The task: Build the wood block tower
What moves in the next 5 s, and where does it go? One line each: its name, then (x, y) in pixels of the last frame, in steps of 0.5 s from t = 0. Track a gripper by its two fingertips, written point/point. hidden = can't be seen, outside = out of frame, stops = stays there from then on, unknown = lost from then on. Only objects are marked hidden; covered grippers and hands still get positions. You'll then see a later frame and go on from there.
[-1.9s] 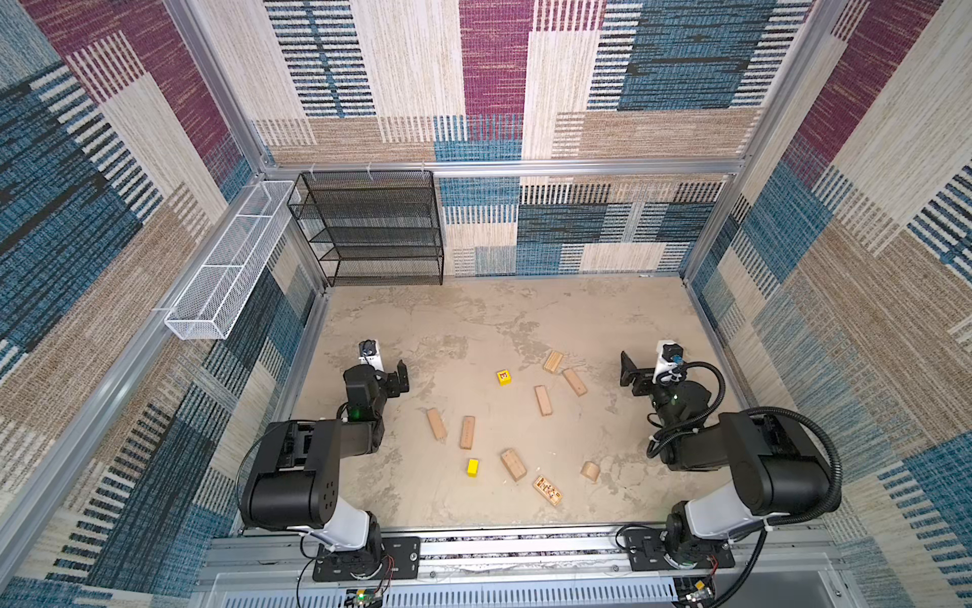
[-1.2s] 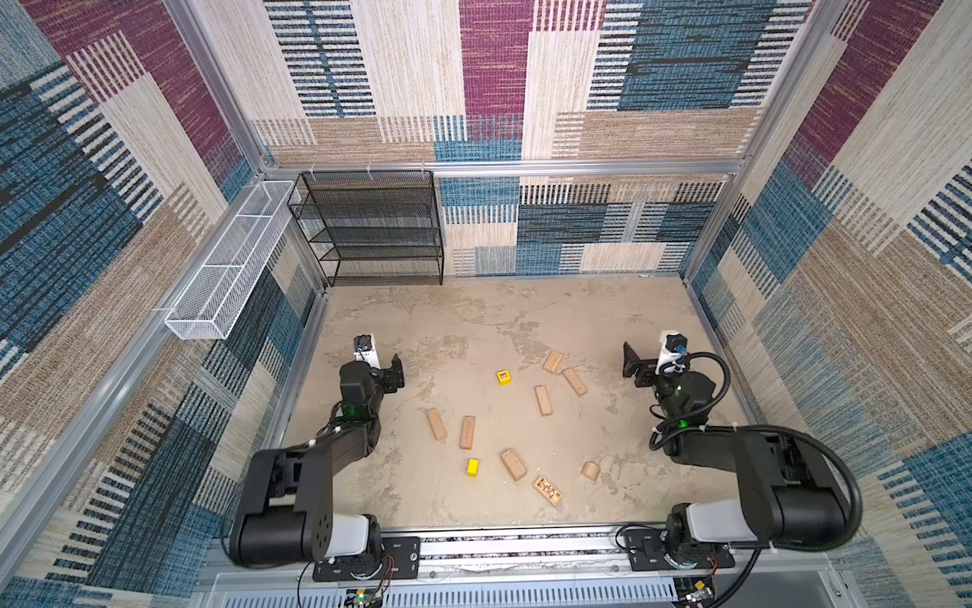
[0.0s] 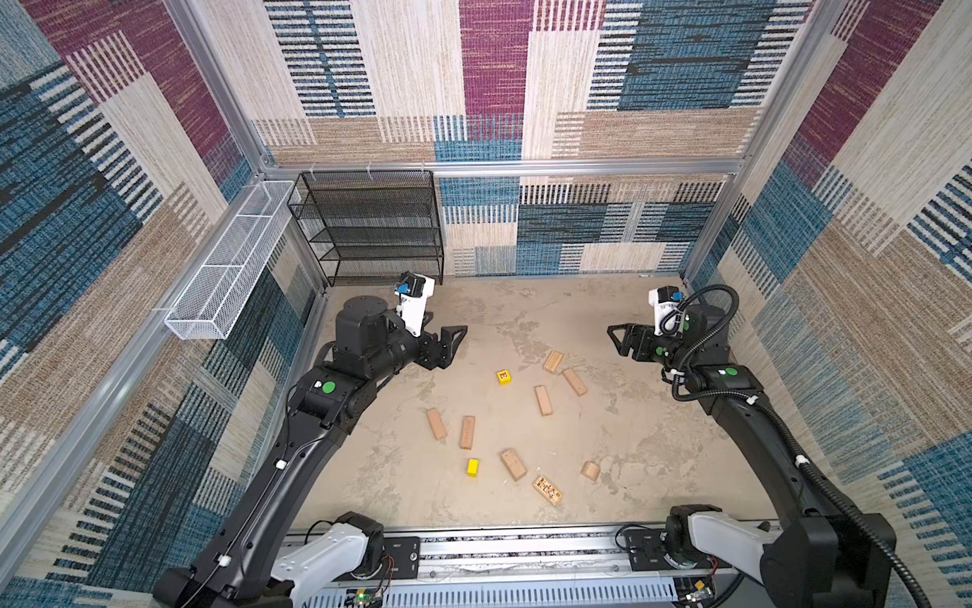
robot's left gripper: (432, 315)/(465, 328) (431, 325)/(463, 341) (460, 318)/(489, 333) (455, 330)/(484, 343) (442, 328)/(474, 341) (437, 330)/(470, 344) (397, 324)/(437, 334) (394, 324)/(433, 333) (393, 323)/(431, 332) (391, 323)/(429, 333) (379, 321)/(418, 329)
robot's right gripper: (608, 329)/(635, 332) (609, 330)/(636, 333) (601, 334)/(626, 338) (553, 366)/(578, 364) (513, 423)/(539, 412) (494, 409)/(520, 399) (466, 428)/(490, 420) (457, 432)/(475, 426) (461, 430)/(471, 426) (456, 424)/(464, 419) (445, 410)/(451, 403)

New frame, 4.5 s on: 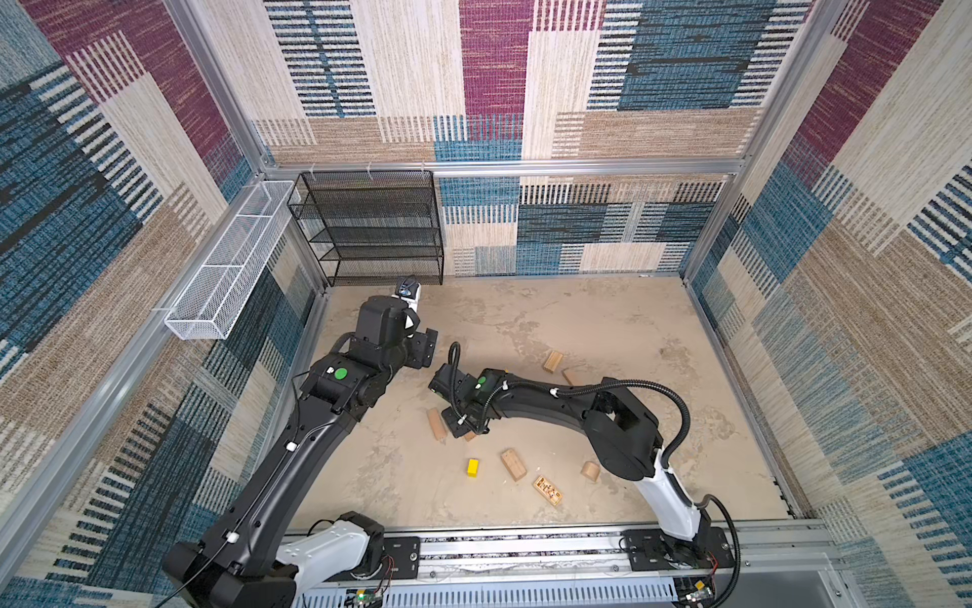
plain rectangular wood block: (471, 430) hidden hidden hidden (471, 344) hidden hidden hidden hidden hidden hidden
robot's left gripper: (391, 323)/(429, 333) (379, 321)/(418, 329) (368, 321)/(408, 327) (375, 322)/(413, 328) (372, 321)/(410, 327) stops
robot's right gripper: (456, 424)/(464, 419) (445, 410)/(451, 403) (452, 393)/(457, 384) (477, 367)/(480, 358) (467, 347)/(467, 339) (435, 348)/(441, 343) (443, 357)/(452, 356) (444, 354)/(451, 351) (455, 379)/(456, 371) stops

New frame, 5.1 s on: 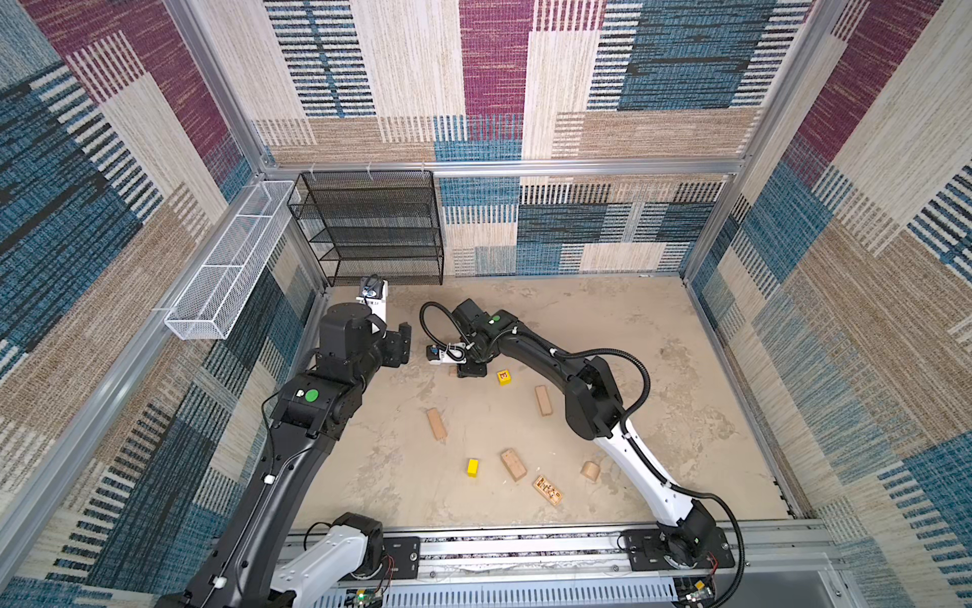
robot's left gripper: (366, 320)/(405, 325) (366, 320)/(405, 325) (366, 320)/(405, 325) (366, 320)/(405, 325) (365, 320)/(404, 325) (361, 322)/(399, 325) (363, 326)/(409, 324) (374, 347)/(412, 342) (387, 363)/(418, 358) (394, 389)/(423, 382) (421, 423)/(443, 416)
robot's right gripper: (460, 376)/(460, 364) (461, 375)/(460, 366) (462, 373)/(462, 363) (462, 373)/(462, 361) (461, 382)/(461, 350) (454, 365)/(457, 331) (451, 296)/(474, 262) (461, 274)/(493, 256) (475, 311)/(498, 299) (481, 345)/(502, 333) (491, 369)/(508, 360)

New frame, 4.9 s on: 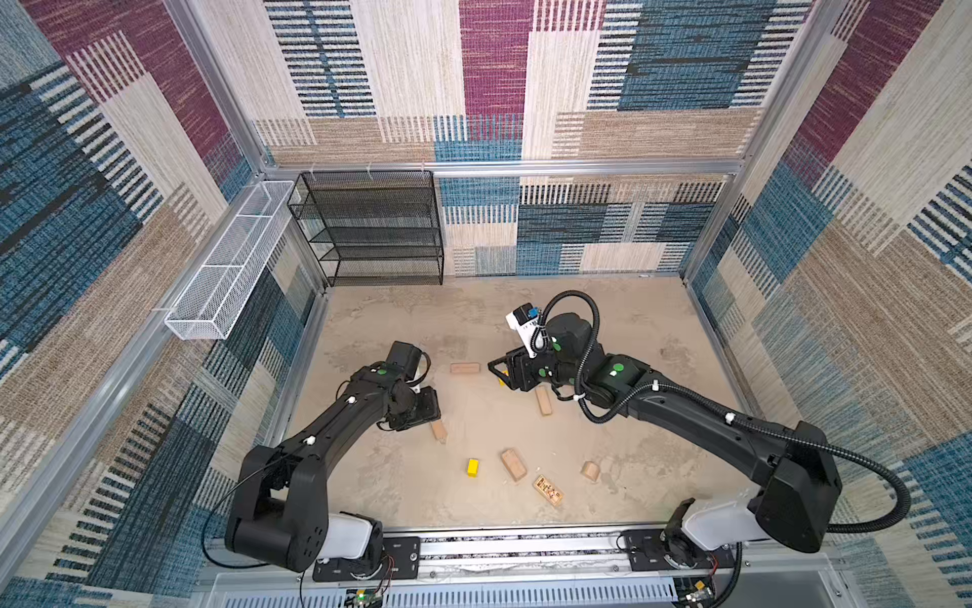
plain rectangular wood block: (436, 424) (436, 424) (436, 424) hidden hidden hidden (469, 404) hidden hidden hidden hidden
robot's left gripper: (418, 421)/(440, 414) (428, 431)/(446, 426) (435, 427)/(443, 426) (446, 382)/(454, 386) (458, 404)/(462, 411) (458, 389)/(471, 418) (424, 332)/(450, 351) (370, 399)/(411, 399) (382, 392)/(421, 391) stops
robot's right gripper: (489, 367)/(506, 357) (514, 374)/(534, 366) (516, 378)/(536, 370) (524, 374)/(545, 365) (528, 367)/(549, 357) (526, 362)/(550, 352) (499, 350)/(520, 328) (452, 399)/(486, 379) (454, 410)/(486, 395) stops

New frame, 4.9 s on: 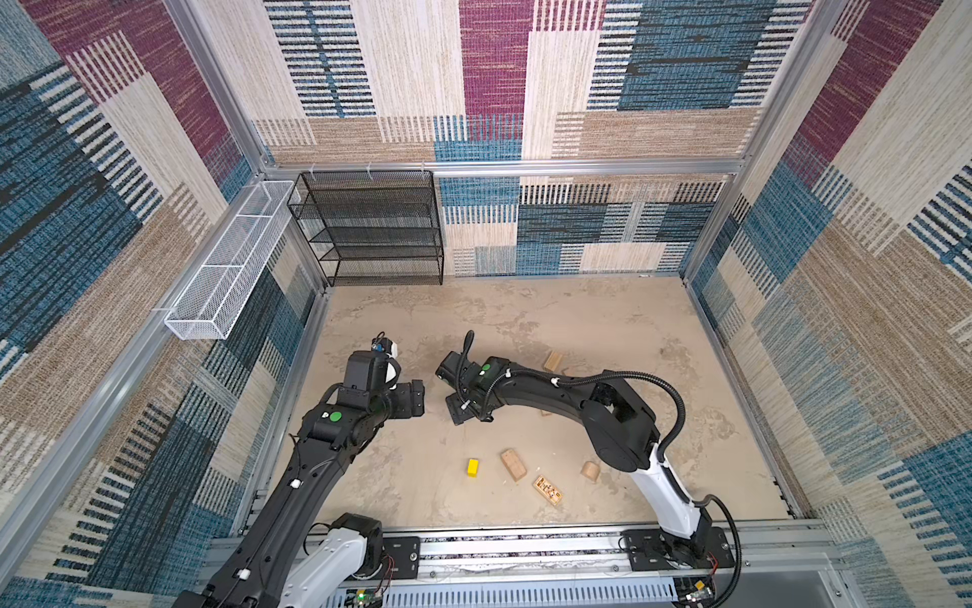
robot's right gripper: (457, 413)/(486, 401) (455, 402)/(482, 394) (454, 388)/(482, 384) (449, 383)/(479, 381) stops

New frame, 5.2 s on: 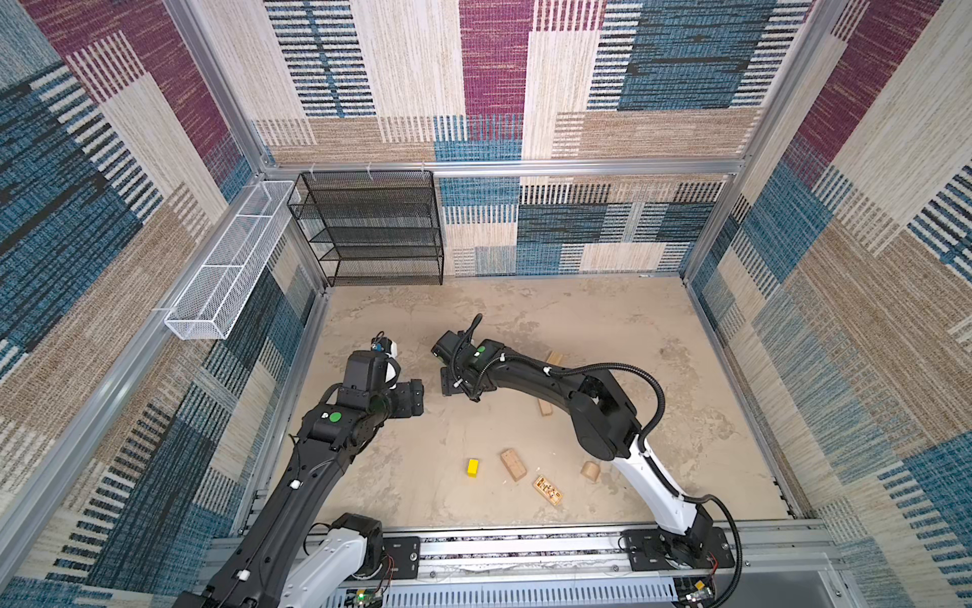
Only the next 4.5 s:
robot's right gripper: (449, 385)/(480, 381) (450, 394)/(472, 391) (455, 393)/(460, 393) (456, 388)/(462, 388) (458, 386)/(463, 385) (460, 387)/(467, 387) (462, 387)/(468, 386) (462, 385)/(467, 385) (461, 384)/(468, 384) (460, 375)/(470, 374)

